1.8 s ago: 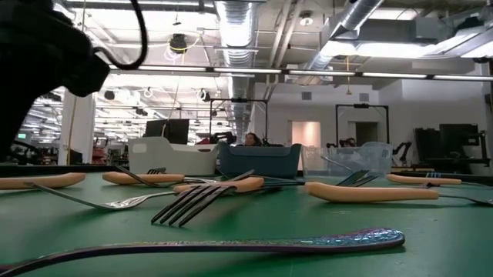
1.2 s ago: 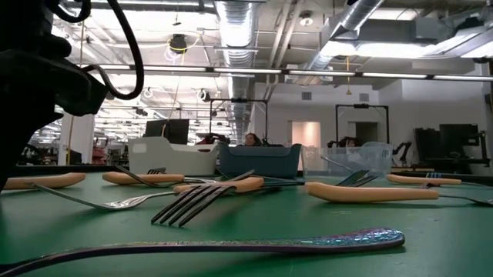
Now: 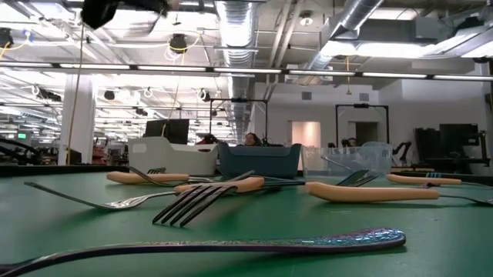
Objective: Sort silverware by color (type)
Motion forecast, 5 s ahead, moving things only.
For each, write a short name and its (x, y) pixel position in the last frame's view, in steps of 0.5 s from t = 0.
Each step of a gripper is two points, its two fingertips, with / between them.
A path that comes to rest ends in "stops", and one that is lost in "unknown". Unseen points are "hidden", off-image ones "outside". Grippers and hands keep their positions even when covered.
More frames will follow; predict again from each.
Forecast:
orange-handled fork: (137, 25) hidden hidden (218, 21) (232, 19) (234, 18) (233, 19) (236, 21) (245, 34) (251, 70) (251, 108)
robot's left gripper: (168, 13)/(169, 11) outside outside outside outside outside outside (238, 7)/outside (218, 53)/(226, 42) (212, 54)/(220, 42) (199, 48)/(207, 37)
robot's right gripper: outside outside outside outside outside outside outside outside (239, 3)/(240, 8) (247, 76)/(249, 78) (248, 123)/(250, 123)

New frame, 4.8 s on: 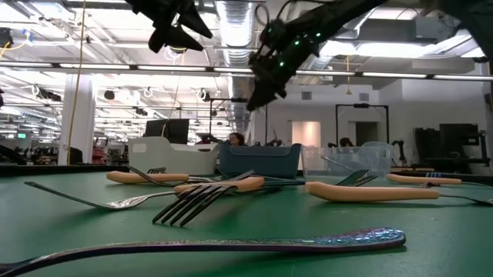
orange-handled fork: (251, 102) (252, 117) (254, 133) (259, 147) (255, 156) stops
robot's left gripper: (203, 49)/(211, 38) (197, 50)/(206, 40) stops
robot's right gripper: (247, 109)/(248, 110) (252, 142)/(253, 142) (254, 142)/(255, 142) (252, 154)/(254, 154) (248, 153)/(252, 152) (240, 125)/(242, 127) (240, 130)/(240, 130) (241, 145)/(241, 145) (246, 147)/(246, 147) (246, 115)/(246, 115) (288, 62)/(288, 62)

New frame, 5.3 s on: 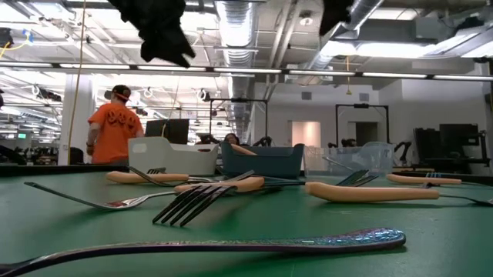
silver fork: (214, 179) (214, 179) (214, 179) (214, 179) (214, 179) (223, 165) (235, 102) (227, 44) hidden hidden (221, 2)
robot's left gripper: (189, 66)/(194, 57) (197, 113)/(199, 110) (208, 159)/(210, 162) (214, 179)/(216, 182) (211, 189)/(211, 189) (230, 173)/(230, 173) (255, 106)/(255, 106) outside outside outside outside
robot's right gripper: (321, 34)/(321, 34) outside outside outside outside outside outside outside outside outside outside

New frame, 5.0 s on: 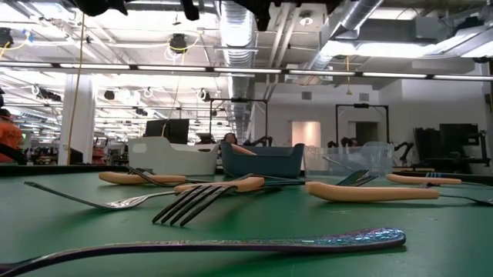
silver fork: (221, 2) (225, 4) (231, 5) (232, 6) (247, 5) (275, 31) (303, 58) (321, 83) (327, 98) (334, 113) (336, 121)
robot's left gripper: outside outside outside outside outside outside (245, 25)/(247, 8) (242, 38)/(246, 22) (240, 46)/(244, 31) (238, 50)/(243, 35) (237, 50)/(242, 35)
robot's right gripper: outside outside outside outside outside (268, 12)/(268, 13) (299, 61)/(299, 61) (322, 95)/(322, 95) (329, 104)/(329, 104) (331, 122)/(332, 122) (327, 120)/(327, 121)

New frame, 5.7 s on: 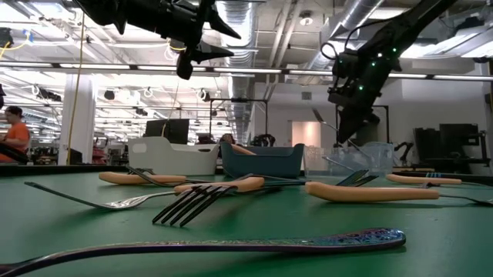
silver fork: (340, 134) (337, 133) (340, 141) (345, 149) (348, 153) (348, 157) (348, 163) stops
robot's left gripper: (234, 53)/(240, 38) (233, 53)/(240, 38) (234, 53)/(240, 38) (234, 55)/(240, 41) (233, 55)/(240, 41) (233, 57)/(240, 43) (233, 59)/(239, 45) (233, 59)/(239, 45) (234, 56)/(240, 42) (236, 10)/outside outside
robot's right gripper: (337, 142)/(338, 142) (334, 140)/(335, 140) (339, 145)/(340, 145) (342, 159)/(343, 159) (347, 161)/(348, 161) (348, 161)/(350, 161) (347, 161)/(350, 161) (339, 150)/(342, 151) (313, 122)/(316, 123) (293, 49)/(294, 51) outside

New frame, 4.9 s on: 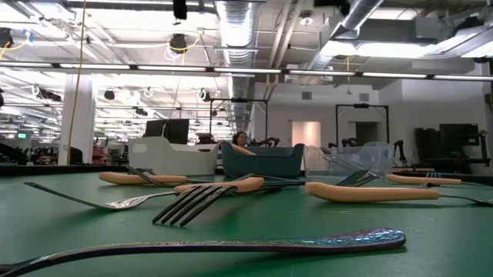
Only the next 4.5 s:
robot's left gripper: outside outside outside outside outside outside (70, 24)/outside (49, 18)/outside (37, 16)/outside (58, 17)/outside
robot's right gripper: (313, 4)/(313, 7) outside outside outside (365, 16)/(365, 25) (390, 71)/(387, 78) (351, 96)/(351, 103) (295, 145)/(301, 150) (296, 186)/(303, 185) (301, 188)/(303, 188)

